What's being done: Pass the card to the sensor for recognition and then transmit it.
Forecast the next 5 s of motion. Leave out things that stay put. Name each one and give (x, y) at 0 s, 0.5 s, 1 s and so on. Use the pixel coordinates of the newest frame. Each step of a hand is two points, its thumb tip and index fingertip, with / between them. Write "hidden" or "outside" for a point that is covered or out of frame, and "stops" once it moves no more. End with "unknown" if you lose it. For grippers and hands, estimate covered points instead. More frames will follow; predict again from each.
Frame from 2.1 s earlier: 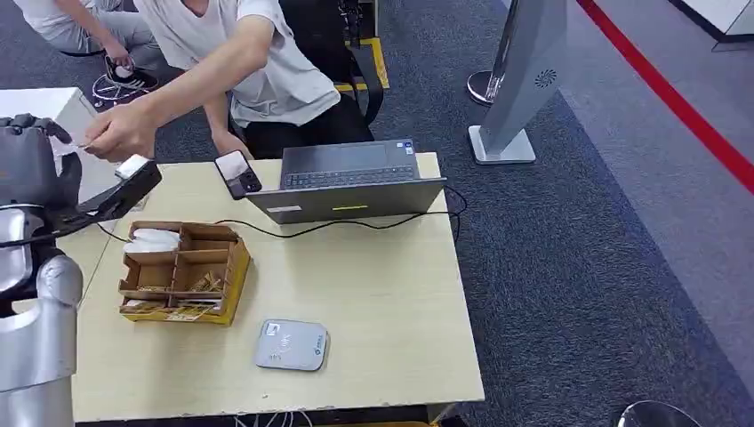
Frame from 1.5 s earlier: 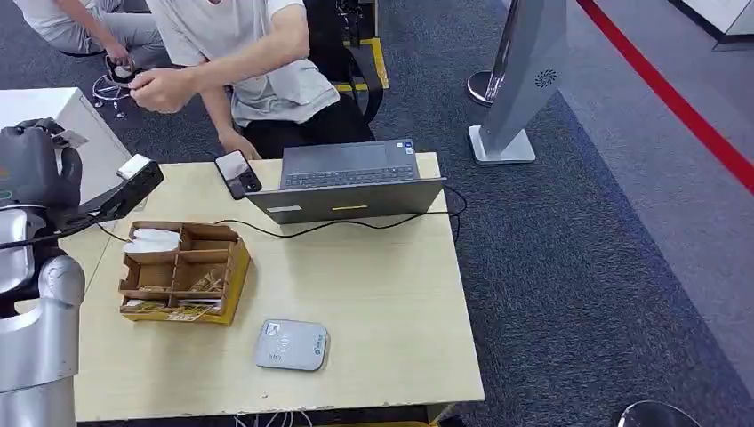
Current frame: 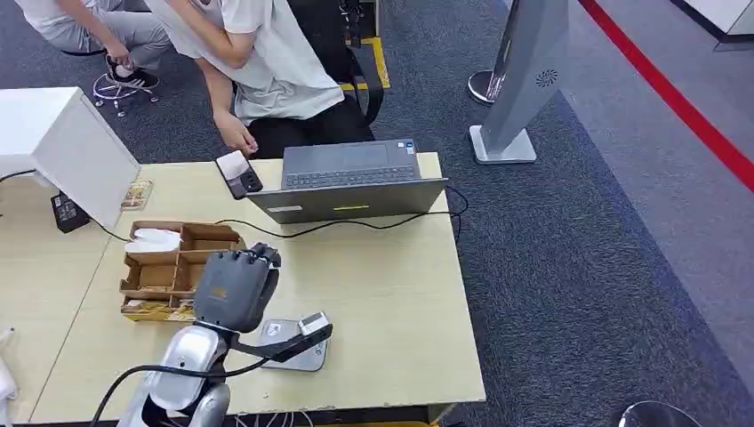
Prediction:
white card: hidden (278, 297) (283, 305) (291, 317) (295, 321) (256, 267) (115, 141) (80, 136) (79, 134) hidden hidden
robot hand: (275, 269)/(275, 254) (279, 293)/(280, 278) (286, 310)/(287, 295) (295, 322)/(296, 306) (299, 326)/(301, 310) (258, 274)/(257, 258) (118, 149)/(109, 130) (86, 145)/(75, 125) (94, 155)/(66, 106) (122, 186)/(75, 97) (159, 223)/(123, 138)
human hand on the right: outside outside outside outside (224, 154)/(199, 155) (247, 171)/(207, 143) (197, 167)/(134, 107) (94, 153)/(7, 113) (90, 158)/(28, 138) (103, 176)/(82, 164) (131, 172)/(109, 162)
human hand on the left: (251, 140)/(254, 151) (255, 137)/(260, 148) (259, 136)/(264, 148) (263, 137)/(268, 148) (266, 138)/(271, 148) (267, 136)/(272, 148) (271, 138)/(277, 150) stops

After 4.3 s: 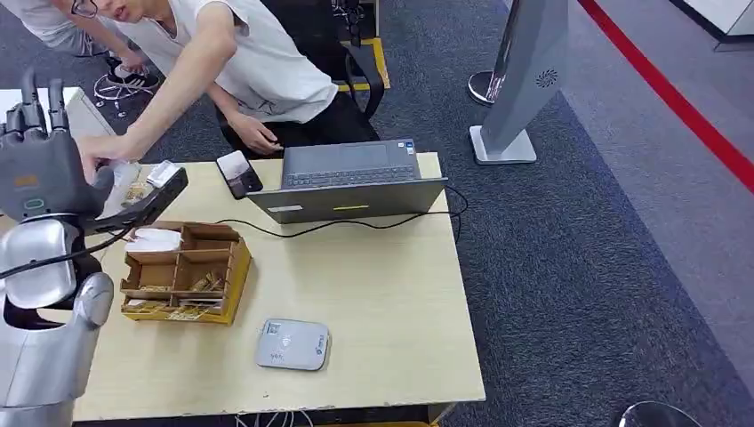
robot hand: (107, 171)/(55, 80) (145, 208)/(104, 121) (182, 245)/(152, 163) (219, 282)/(200, 204) (219, 282)/(200, 204) (216, 416)/(198, 337) (212, 421)/(195, 341) (204, 423)/(183, 344) (173, 413)/(138, 341) (148, 406)/(101, 339) (145, 404)/(97, 339)
human hand on the right: (92, 177)/(71, 165) (120, 173)/(98, 163) (148, 170)/(125, 161) (177, 166)/(152, 159) (179, 166)/(161, 162) (177, 169)/(157, 163) (178, 168)/(157, 163) (179, 167)/(158, 163) (179, 167)/(158, 163) (179, 166)/(158, 163) (189, 157)/(170, 158)
human hand on the left: (275, 137)/(280, 149) (275, 137)/(281, 149) (275, 137)/(281, 149) (276, 137)/(282, 149) (279, 132)/(286, 144) (273, 134)/(279, 147) (260, 121)/(262, 134) (248, 110)/(246, 123) (244, 103)/(242, 116) (242, 97)/(238, 110) (247, 101)/(245, 113)

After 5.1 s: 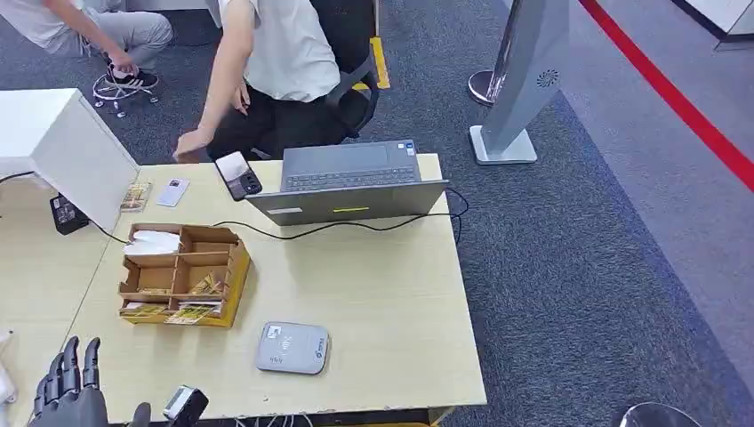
yellow cardboard organizer box: (184, 272) (184, 272) (184, 272) (184, 272) (184, 272) (184, 272) (184, 272) (180, 280) (173, 294) (166, 305) (163, 307)
robot hand: (144, 403)/(97, 339) (147, 388)/(98, 327) (152, 379)/(105, 318) (151, 359)/(102, 302) (161, 337)/(112, 280) (177, 328)/(133, 269) (192, 329)/(158, 268) (200, 329)/(177, 277) (204, 326)/(192, 293) (207, 323)/(204, 306) (203, 320)/(189, 291)
human hand on the right: (192, 155)/(173, 157) (275, 99)/(275, 114) (326, 126)/(348, 131) (352, 144)/(373, 144) (368, 142)/(390, 141) (370, 124)/(395, 120) (361, 86)/(383, 83) (354, 81)/(377, 78) (350, 99)/(374, 95) (346, 120)/(372, 116) (350, 142)/(375, 140)
human hand on the left: (249, 101)/(246, 114) (264, 104)/(263, 119) (290, 110)/(292, 124) (303, 115)/(307, 127) (310, 118)/(312, 130) (326, 108)/(327, 119) (353, 85)/(359, 99) (354, 83)/(359, 97) (338, 94)/(340, 107) (321, 106)/(320, 117) (307, 112)/(306, 124)

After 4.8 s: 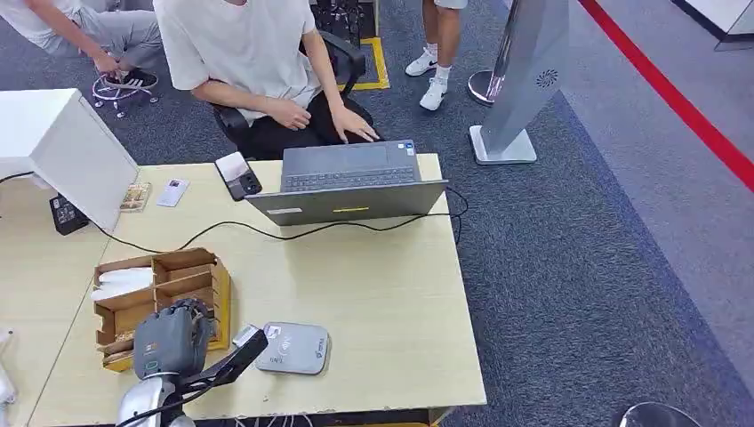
yellow cardboard organizer box: (163, 307) (163, 307) (163, 307) (163, 307) (163, 307) (163, 307) (174, 300) (180, 297) stops
small yellow card: hidden (191, 313) (191, 313) (191, 313) (191, 313) (191, 313) (202, 308) (207, 306) stops
robot hand: (206, 322)/(201, 306) (198, 317)/(171, 269) (211, 303)/(174, 230) (208, 324)/(180, 249) (206, 345)/(185, 269) (199, 357)/(181, 282) (181, 356)/(156, 284) (175, 356)/(146, 286) (165, 356)/(130, 289) (165, 357)/(130, 291) (170, 348)/(132, 283)
human hand on the right: (346, 142)/(371, 140) (355, 143)/(381, 140) (371, 138)/(395, 131) (364, 141)/(386, 137) (356, 144)/(376, 144) (353, 146)/(374, 146) (349, 146)/(369, 146) (351, 146)/(371, 146) (356, 144)/(376, 145) (344, 144)/(366, 142) (336, 140)/(359, 138)
human hand on the left: (307, 113)/(306, 125) (307, 111)/(306, 123) (315, 124)/(313, 136) (247, 191)/(239, 208) (180, 258)/(166, 280) (176, 253)/(156, 285) (192, 244)/(169, 276) (230, 173)/(219, 197) (252, 159)/(238, 179) (253, 159)/(239, 179) (242, 152)/(231, 173)

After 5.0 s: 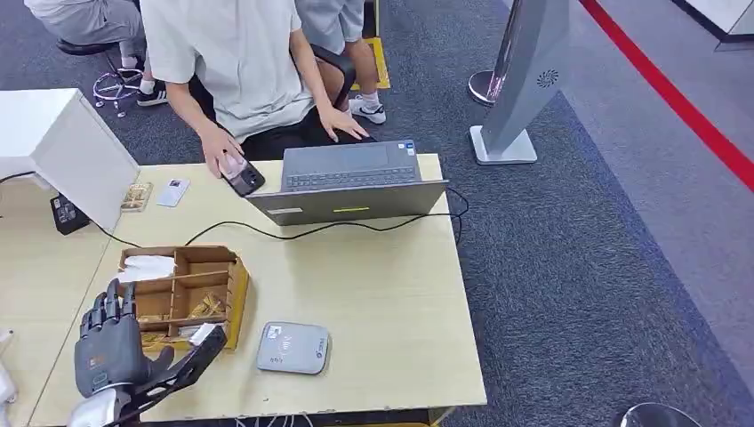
yellow cardboard organizer box: (180, 297) (180, 297) (180, 297) (177, 303) (165, 328) stops
smartphone: (239, 172) (261, 138) (280, 116) (290, 111) (290, 111) (290, 114) (272, 129) (238, 160) (235, 175) stops
small yellow card: (207, 306) (207, 306) (207, 306) (208, 310) (209, 326) (206, 325) (203, 323) (203, 314) (184, 286) (154, 224) (189, 175)
robot hand: (170, 348)/(132, 283) (188, 344)/(160, 274) (202, 343)/(185, 281) (209, 345)/(204, 309) (210, 337)/(206, 317) (208, 335)/(200, 317) (205, 333)/(198, 315) (203, 320)/(201, 304) (188, 290)/(183, 275) (154, 232)/(149, 217) (140, 213)/(123, 174)
human hand on the right: (336, 140)/(359, 138) (317, 119)/(334, 134) (301, 104)/(312, 125) (292, 100)/(300, 113) (292, 100)/(300, 113) (290, 102)/(296, 121) (275, 115)/(276, 138) (246, 144)/(253, 162) (221, 157)/(228, 178) (170, 188)/(188, 225) (194, 165)/(209, 194)
human hand on the left: (242, 152)/(231, 173) (247, 137)/(250, 148) (259, 125)/(268, 131) (276, 119)/(282, 125) (276, 119)/(282, 125) (274, 123)/(281, 129) (268, 128)/(281, 138) (273, 132)/(285, 146) (285, 138)/(288, 149) stops

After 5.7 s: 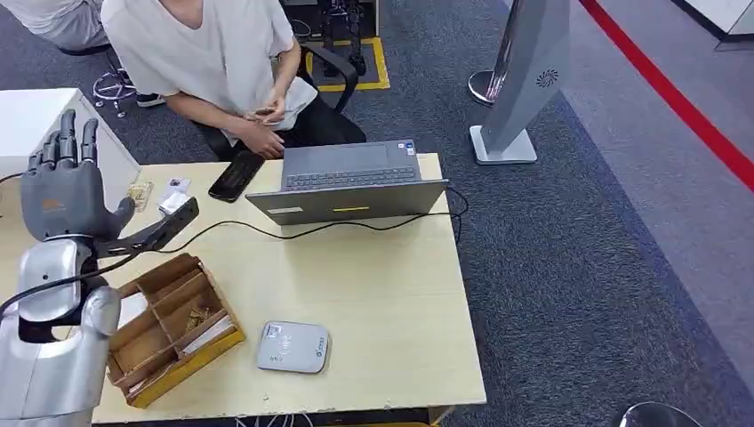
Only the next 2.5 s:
small yellow card: (262, 114) (329, 127) (338, 113) (328, 113) (325, 117) (300, 110)
robot hand: (128, 201)/(92, 120) (125, 238)/(85, 158) (62, 364)/(0, 318) outside outside outside
human hand on the right: (257, 111)/(263, 121) (319, 117)/(331, 124) (333, 105)/(343, 113) (326, 107)/(336, 116) (324, 112)/(335, 121) (298, 104)/(296, 115)
human hand on the left: (279, 138)/(283, 151) (316, 119)/(329, 133) (339, 113)/(348, 125) (325, 109)/(339, 121) (320, 113)/(335, 126) (312, 133)/(319, 142)

